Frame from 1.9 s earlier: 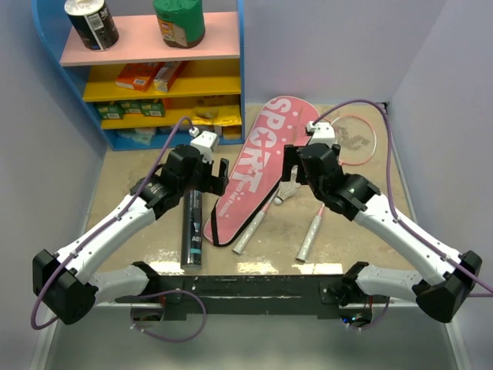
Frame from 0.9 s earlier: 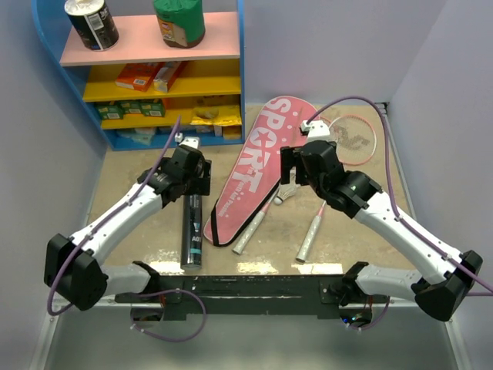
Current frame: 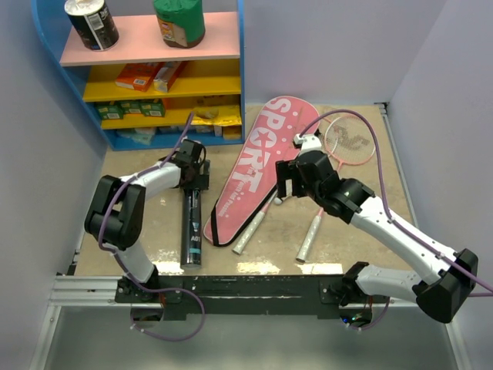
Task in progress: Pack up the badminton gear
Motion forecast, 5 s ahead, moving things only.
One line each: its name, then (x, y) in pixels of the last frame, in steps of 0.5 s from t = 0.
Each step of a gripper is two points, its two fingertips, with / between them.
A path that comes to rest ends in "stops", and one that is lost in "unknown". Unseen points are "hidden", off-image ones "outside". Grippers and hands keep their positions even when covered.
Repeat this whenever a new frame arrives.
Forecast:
black shuttlecock tube: (193, 214) (193, 210) (205, 191) (218, 226) (226, 244) (225, 243) stops
clear plastic tube lid: hidden hidden (220, 127) (256, 183) (277, 220) (276, 216) (275, 214) (274, 213) hidden hidden hidden
robot's left gripper: (180, 186)/(203, 187) (188, 183)/(205, 184) (208, 157)/(225, 165) (239, 203)/(246, 221) (255, 229)/(255, 251) (255, 225)/(257, 247) (253, 223)/(256, 245) (252, 223)/(254, 246) (253, 221)/(256, 244) stops
robot's right gripper: (278, 183)/(306, 178) (280, 185)/(307, 180) (275, 185)/(300, 175) (287, 204)/(305, 188) (282, 223)/(290, 210) (275, 226)/(279, 219) (272, 223)/(274, 219) (270, 222)/(271, 221) (272, 218)/(272, 218) (284, 194)/(284, 194) (331, 183)/(331, 183)

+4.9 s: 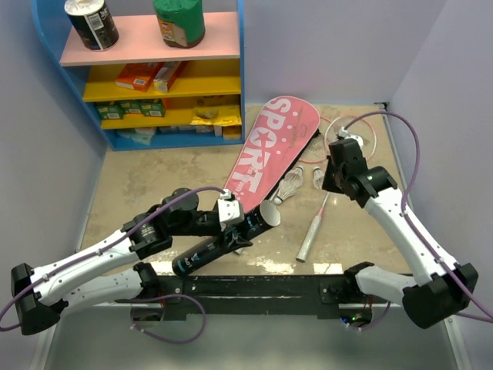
black shuttlecock tube: (226, 240) (226, 239) (226, 238) (226, 238) (226, 238) (226, 238) (226, 238) (225, 238) (225, 238) (222, 239) (215, 239)
white shuttlecock: (321, 178) (321, 178) (321, 178) (321, 178) (321, 178) (321, 178) (321, 178) (320, 177) (326, 161) (321, 155) (296, 174)
robot's right gripper: (328, 183)/(328, 183) (350, 197)/(350, 197) (344, 196)/(355, 202) (340, 170)/(353, 180) (308, 168)/(321, 180) (311, 170)/(321, 184) (310, 173)/(320, 185) (316, 170)/(320, 176) (324, 165)/(324, 165) (326, 155)/(326, 155) (296, 179)/(296, 179)

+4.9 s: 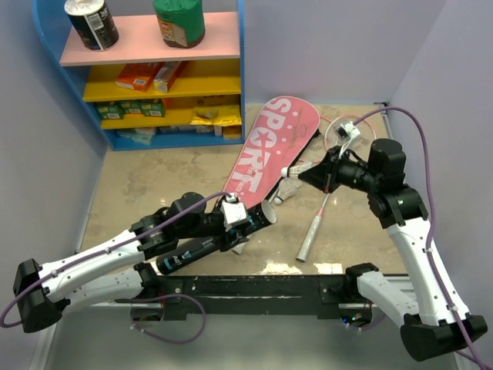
white shuttlecock: (297, 170) (284, 198) (269, 210) hidden hidden hidden hidden hidden hidden hidden hidden
robot's left gripper: (243, 217)/(249, 239) (238, 215)/(244, 237) (237, 215)/(243, 237) (238, 219)/(243, 242) (234, 223)/(238, 246) (241, 219)/(244, 242) (243, 221)/(246, 245) stops
robot's right gripper: (300, 174)/(300, 174) (289, 199)/(289, 199) (272, 216)/(272, 216) (253, 222)/(253, 222) (240, 232)/(242, 229) (254, 218)/(264, 207) (279, 163)/(295, 161) (280, 172)/(295, 170) (279, 182)/(292, 181) (278, 186)/(286, 185) (279, 190)/(279, 190)

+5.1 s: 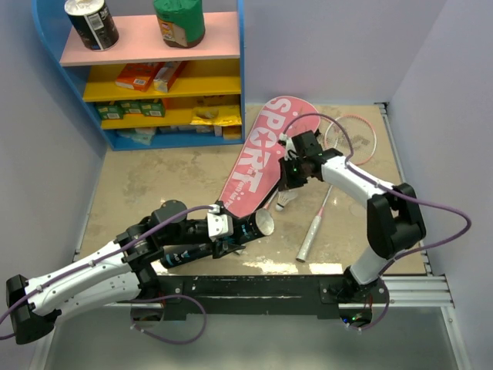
black shuttlecock tube: (216, 240) (214, 240) (213, 239) (211, 234) (211, 233) (209, 235) (209, 234) (211, 233) (213, 229) stops
white shuttlecock: (286, 199) (290, 183) (284, 182) (270, 195) (263, 197) hidden hidden hidden hidden hidden hidden
robot's left gripper: (243, 222)/(245, 246) (243, 220)/(247, 243) (239, 215)/(247, 234) (236, 208)/(245, 227) (236, 207)/(244, 227) (233, 210)/(240, 231) (231, 213)/(238, 235) (234, 210)/(241, 232) (234, 205)/(242, 227) stops
robot's right gripper: (280, 189)/(280, 189) (290, 172)/(290, 172) (288, 170)/(288, 170) (270, 181)/(270, 181) (257, 195)/(257, 195) (239, 210)/(239, 210) (233, 217)/(235, 215) (243, 210)/(251, 202) (263, 191)/(276, 186) (291, 179)/(307, 187) (283, 176)/(295, 189)

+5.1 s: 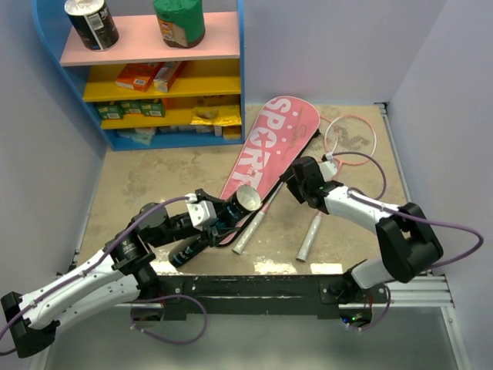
black shuttlecock tube: (214, 227) (215, 228) (214, 228) (214, 228) (214, 230) (213, 236) (211, 240) (211, 240) (210, 242) stops
white shuttlecock: hidden hidden hidden hidden (309, 155) (301, 170) (286, 197) (278, 211) hidden hidden hidden
robot's left gripper: (232, 204)/(240, 226) (232, 205)/(240, 227) (231, 203)/(239, 225) (231, 203)/(239, 225) (234, 204)/(242, 225) (241, 217)/(247, 238) (240, 220)/(246, 241) (240, 220)/(246, 242) (240, 222)/(245, 243) (234, 227)/(239, 249) (235, 229)/(238, 251)
robot's right gripper: (283, 176)/(294, 189) (294, 168)/(301, 182) (302, 165)/(307, 176) (304, 168)/(304, 168) (312, 148)/(312, 148) (300, 173)/(300, 173) (286, 202)/(286, 202) (280, 215)/(280, 215) (256, 225)/(256, 225) (240, 235)/(240, 235) (243, 236)/(246, 233)

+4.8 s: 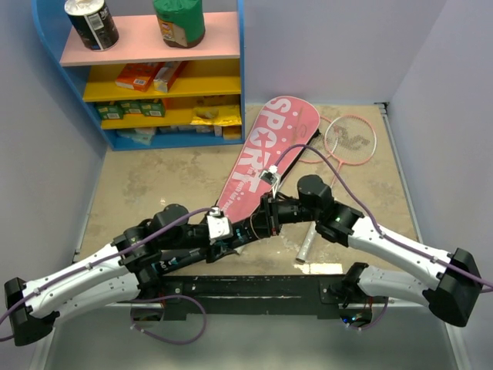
clear plastic tube lid: (359, 208) hidden hidden (359, 208) (359, 208) (359, 208) (359, 208) (359, 208) (358, 207) (349, 188) (321, 177)
robot's left gripper: (234, 228)/(237, 250) (240, 226)/(243, 249) (242, 221)/(246, 244) (241, 220)/(246, 242) stops
robot's right gripper: (240, 236)/(241, 234) (251, 231)/(257, 225) (263, 202)/(274, 197) (292, 156)/(306, 160) (342, 183)/(354, 193) (350, 187)/(359, 197) (349, 196)/(356, 203) (351, 197)/(354, 200) (352, 197)/(353, 197) (349, 191)/(349, 191) (330, 163)/(330, 163)

